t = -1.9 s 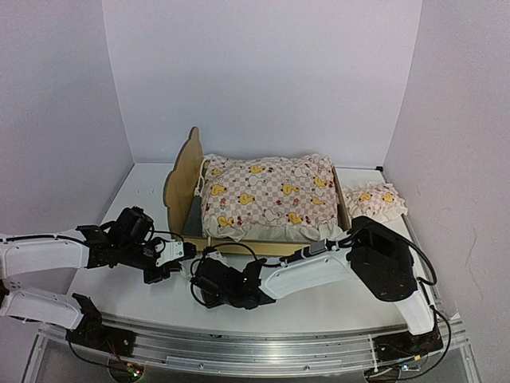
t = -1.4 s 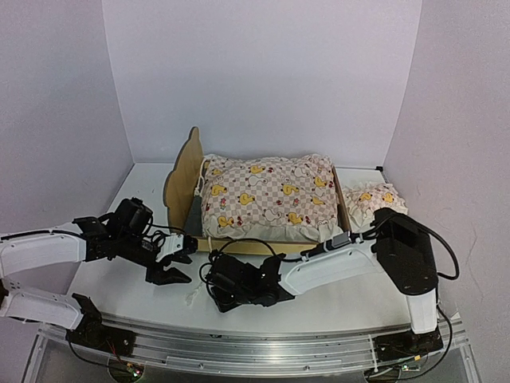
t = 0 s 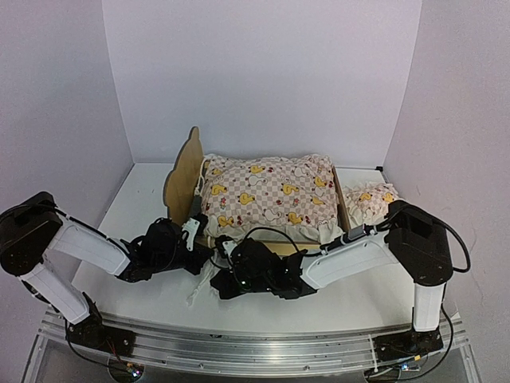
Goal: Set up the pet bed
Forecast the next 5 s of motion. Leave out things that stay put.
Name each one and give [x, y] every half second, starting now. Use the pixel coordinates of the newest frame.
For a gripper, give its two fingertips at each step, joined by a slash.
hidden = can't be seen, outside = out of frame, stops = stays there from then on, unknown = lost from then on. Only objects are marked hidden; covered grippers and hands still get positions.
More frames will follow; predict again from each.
robot's left gripper: [210, 251]/[212, 252] [204, 252]/[204, 252] [203, 257]/[204, 258] [202, 258]/[207, 272] [170, 256]/[168, 273] [186, 253]/[185, 266] [191, 249]/[191, 252] [191, 256]/[191, 256] [185, 250]/[185, 250] [180, 254]/[180, 254] [168, 256]/[168, 256]
robot's right gripper: [213, 282]/[213, 282] [217, 249]/[217, 249] [199, 251]/[199, 251] [193, 243]/[193, 243] [195, 251]/[195, 251] [194, 250]/[194, 250] [195, 249]/[195, 249] [194, 249]/[196, 249] [202, 258]/[209, 260] [204, 274]/[219, 271] [215, 275]/[215, 275]

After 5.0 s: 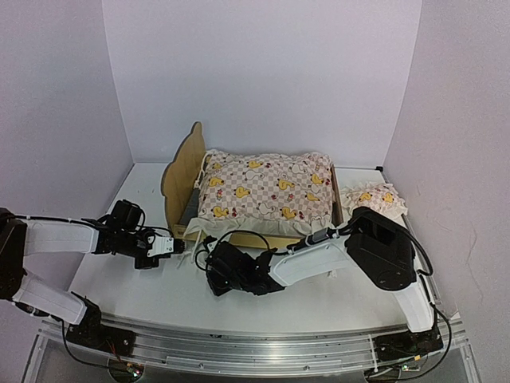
robot's left gripper: [168, 256]/[168, 256] [167, 258]/[165, 272] [187, 254]/[187, 270] [186, 248]/[189, 262] [190, 259]/[190, 259] [167, 250]/[167, 250] [140, 244]/[140, 244] [142, 244]/[142, 244] [144, 244]/[147, 257] [180, 203]/[181, 227] [219, 217]/[218, 238]
robot's right gripper: [215, 275]/[215, 275] [216, 275]/[216, 275] [216, 275]/[216, 275] [217, 273]/[217, 273] [215, 276]/[215, 276] [220, 247]/[220, 247] [228, 218]/[228, 218] [234, 217]/[234, 217] [202, 280]/[213, 266] [302, 209]/[323, 205] [292, 227]/[309, 222]

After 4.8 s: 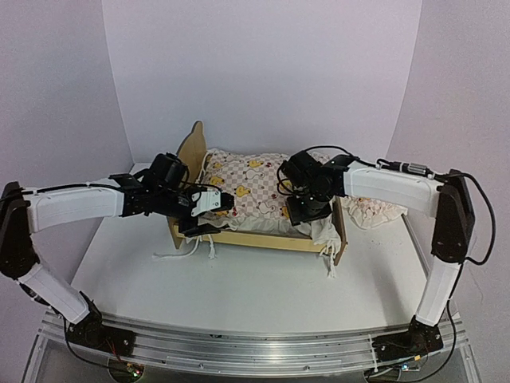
duck-print ruffled mattress with ties: [266, 196] [266, 196] [264, 198] [260, 201] [256, 202] [256, 202] [256, 203] [256, 202] [255, 201] [255, 204] [254, 207]
robot's left gripper: [218, 208]/[219, 232] [217, 221]/[217, 224] [197, 209]/[197, 209] [192, 207]/[192, 207] [181, 226]/[181, 229] [184, 212]/[180, 238] [228, 225]/[225, 250] [228, 225]/[228, 229] [228, 217]/[228, 217] [214, 221]/[214, 221] [210, 183]/[213, 206]
robot's right gripper: [292, 219]/[309, 215] [304, 224]/[305, 224] [309, 215]/[309, 215] [309, 221]/[309, 221] [312, 234]/[323, 233] [284, 231]/[300, 227] [270, 230]/[287, 229] [278, 231]/[279, 230] [275, 215]/[275, 215] [275, 236]/[279, 236] [324, 198]/[342, 200]

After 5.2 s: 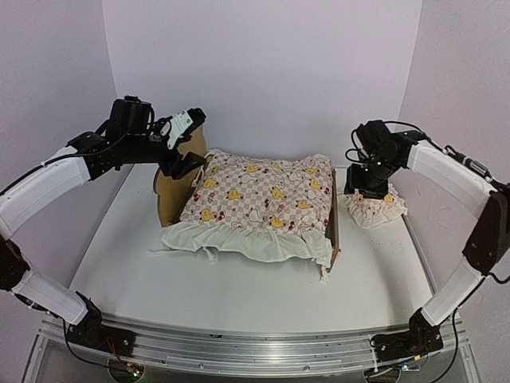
wooden pet bed frame: [247, 203] [248, 203] [232, 226] [227, 228] [227, 228] [234, 224] [237, 225] [239, 225] [238, 221] stops
duck-print ruffled mattress with ties: [254, 207] [255, 207] [234, 241] [229, 243] [229, 243] [236, 239] [236, 238] [234, 238] [230, 237] stops
robot's left gripper: [190, 140]/[204, 163] [161, 140]/[181, 158] [161, 135]/[180, 156] [174, 213]/[172, 234] [150, 274]/[149, 291] [173, 233]/[176, 247] [184, 206]/[187, 221] [190, 179]/[194, 194] [143, 166]/[151, 181] [128, 208]/[136, 221] [131, 241]/[139, 252]
robot's right gripper: [344, 192]/[362, 196] [335, 209]/[338, 210] [307, 272]/[320, 271] [328, 203]/[350, 204] [320, 203]/[335, 203] [320, 217]/[334, 217] [315, 257]/[329, 256] [265, 295]/[281, 288] [290, 262]/[308, 255] [339, 189]/[358, 185] [327, 178]/[332, 178]

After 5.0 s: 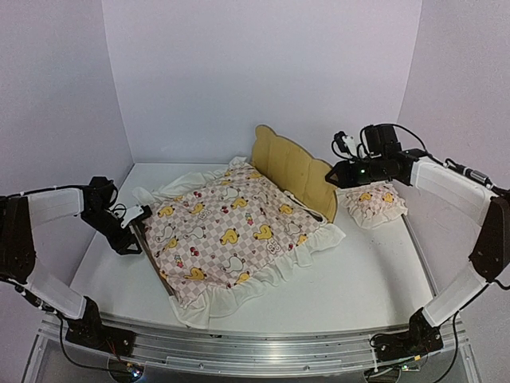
wooden pet bed frame: [239, 217] [268, 215] [279, 215] stops
duck-print ruffled mattress with ties: [229, 235] [255, 229] [268, 225] [273, 223] [273, 223] [276, 222] [279, 221] stops
robot's left gripper: [133, 240]/[141, 251] [178, 199]/[184, 210] [177, 179]/[186, 190] [154, 190]/[160, 206] [160, 232]/[163, 250] [183, 242]/[181, 265] [205, 235]/[204, 254] [226, 219]/[226, 219] [248, 209]/[248, 209] [251, 200]/[251, 200] [250, 198]/[251, 199]
robot's right gripper: [328, 178]/[332, 178] [364, 205]/[372, 206] [392, 166]/[416, 172] [240, 229]/[252, 218] [201, 248]/[210, 240] [208, 237]/[208, 237] [220, 214]/[220, 214] [245, 208]/[245, 208] [268, 205]/[283, 201] [236, 234]/[257, 229] [255, 222]/[255, 222]

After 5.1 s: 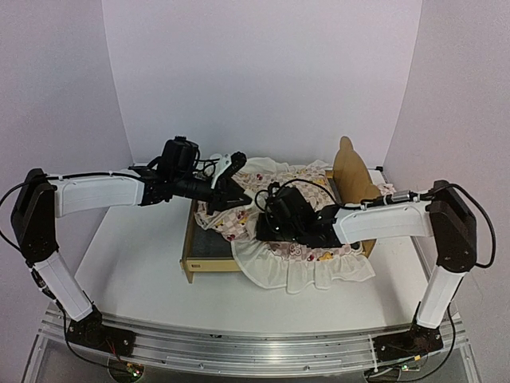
robot's left gripper: [249, 197]/[250, 202] [217, 199]/[218, 209] [222, 221]/[223, 227] [216, 233]/[217, 242] [225, 227]/[227, 234] [227, 233]/[227, 233] [216, 239]/[216, 239] [215, 247]/[215, 247] [208, 272]/[204, 283] [213, 284]/[212, 298] [223, 281]/[226, 298]
robot's right gripper: [261, 225]/[261, 225] [277, 221]/[277, 221] [277, 220]/[277, 220] [276, 220]/[276, 220] [276, 220]/[276, 220] [278, 218]/[278, 218] [277, 219]/[277, 219] [278, 220]/[278, 220] [267, 220]/[267, 220] stops

